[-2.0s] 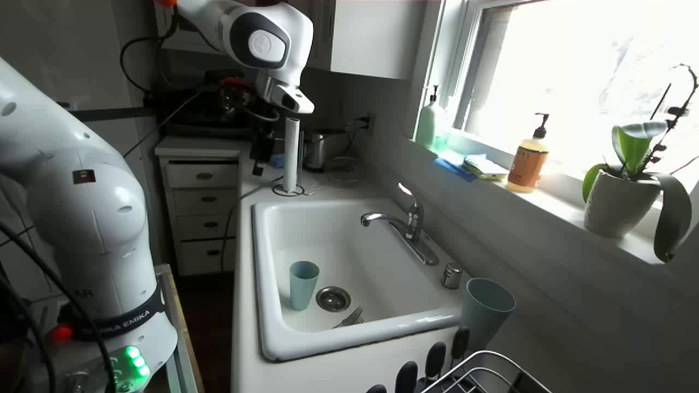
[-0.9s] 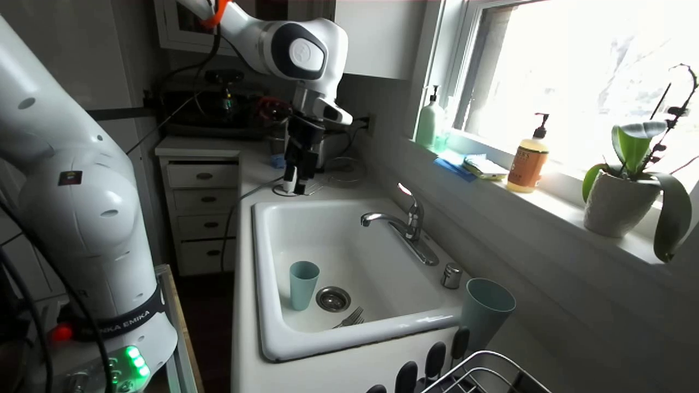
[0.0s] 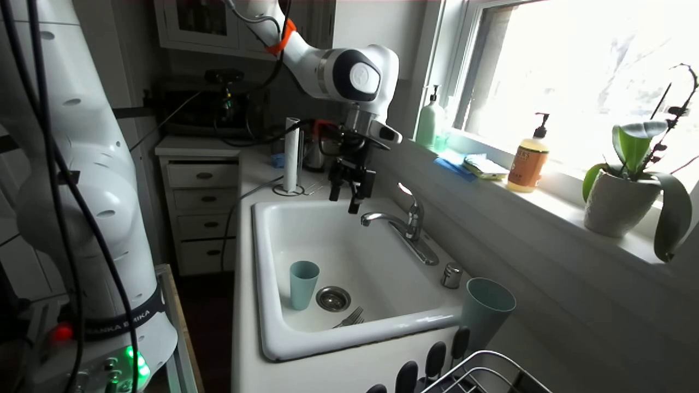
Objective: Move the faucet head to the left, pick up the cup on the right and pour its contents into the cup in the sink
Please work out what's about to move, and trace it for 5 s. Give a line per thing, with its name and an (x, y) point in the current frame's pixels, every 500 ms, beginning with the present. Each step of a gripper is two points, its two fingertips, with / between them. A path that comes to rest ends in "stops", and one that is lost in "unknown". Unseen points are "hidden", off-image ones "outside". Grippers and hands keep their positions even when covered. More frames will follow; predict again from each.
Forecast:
chrome faucet spout: (386, 223) (386, 223) (386, 223) (384, 221) (382, 219) (380, 217) (376, 209) stops
gripper: (353, 213)/(335, 201) (358, 218)/(339, 207) (380, 230)/(354, 219) (376, 233)/(353, 219) (372, 227)/(354, 211) (363, 222)/(349, 205) (356, 214)/(347, 199) (356, 207)/(349, 193) (355, 204)/(346, 191) (360, 196)/(343, 185) (409, 195)/(379, 187)

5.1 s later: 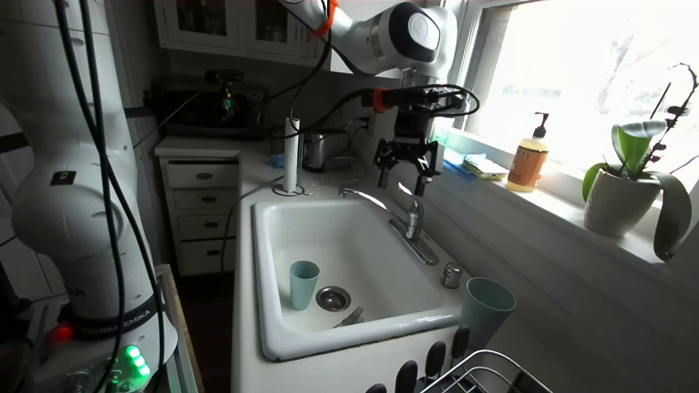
light blue plastic cup: (485, 313) (485, 313) (485, 313) (485, 313) (485, 313) (485, 313) (485, 313) (485, 313) (485, 313) (481, 307) (475, 297)
gripper: (417, 195)/(384, 189) (439, 201)/(399, 196) (451, 208)/(410, 203) (497, 238)/(449, 231) (528, 272)/(475, 259) (530, 279)/(478, 264) (538, 306)/(485, 287) (542, 319)/(491, 298) (520, 319)/(494, 307) (506, 310)/(503, 308) (500, 300)/(498, 299)

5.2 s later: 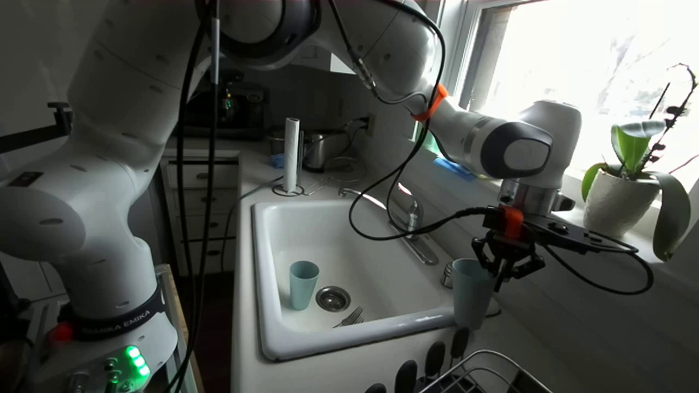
light blue plastic cup: (473, 293) (430, 265) (384, 256) (363, 256) (357, 257) (338, 262) stops
gripper: (495, 291)/(492, 290) (450, 258)/(448, 257) (401, 251)/(399, 250) (377, 251)/(375, 251) (375, 251)/(374, 251) (353, 253)/(352, 252) (345, 252)/(344, 252) (343, 248)/(341, 248) stops

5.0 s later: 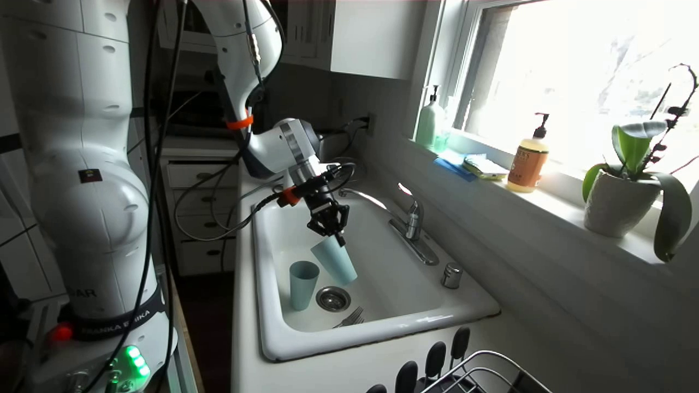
light blue plastic cup: (334, 259) (332, 261) (327, 260) (329, 258) (332, 255) (333, 253) (334, 250) (335, 248) stops
gripper: (343, 243)/(341, 244) (340, 245)/(339, 245) (334, 245)/(333, 245) (336, 241)/(335, 241) (336, 237)/(335, 238) (335, 235)/(334, 236) (336, 231)/(335, 232) (335, 228)/(334, 230) stops

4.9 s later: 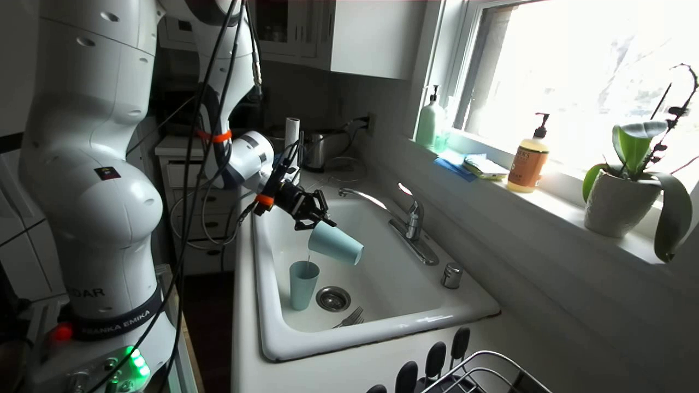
light blue plastic cup: (335, 243) (334, 244) (332, 250) (332, 253) (335, 249) (339, 247) (343, 245) (348, 243) (356, 246) (383, 249) (413, 262)
gripper: (334, 225)/(333, 226) (334, 225)/(333, 227) (332, 231)/(332, 233) (336, 235)/(335, 236) (341, 233)/(339, 234) (348, 231)/(347, 232) (358, 232)/(356, 232) (361, 230)/(359, 230) (371, 232)/(369, 233) (402, 238)/(400, 238) (436, 255)/(434, 254)

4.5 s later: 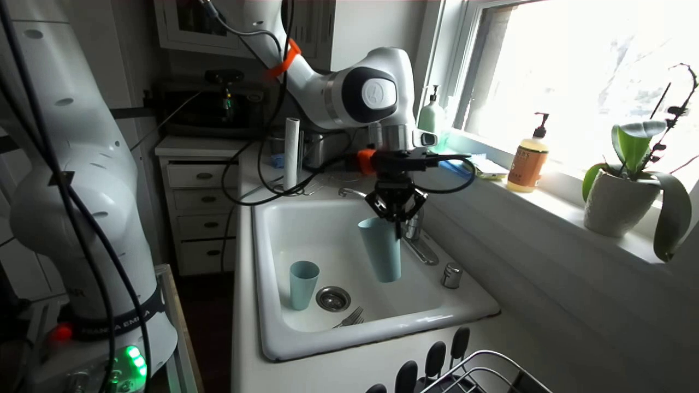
light blue plastic cup: (381, 248) (411, 261) (432, 271) (439, 278) (461, 294) (477, 307) (479, 310) (484, 312) stops
gripper: (400, 237)/(398, 237) (434, 253)/(432, 253) (453, 267)/(451, 266) (458, 271)/(455, 270) (485, 297)/(483, 295) (500, 312)/(498, 310) (501, 315)/(499, 314) (515, 319)/(499, 308) (537, 298)/(495, 274) (529, 258)/(481, 234) (506, 239)/(460, 218)

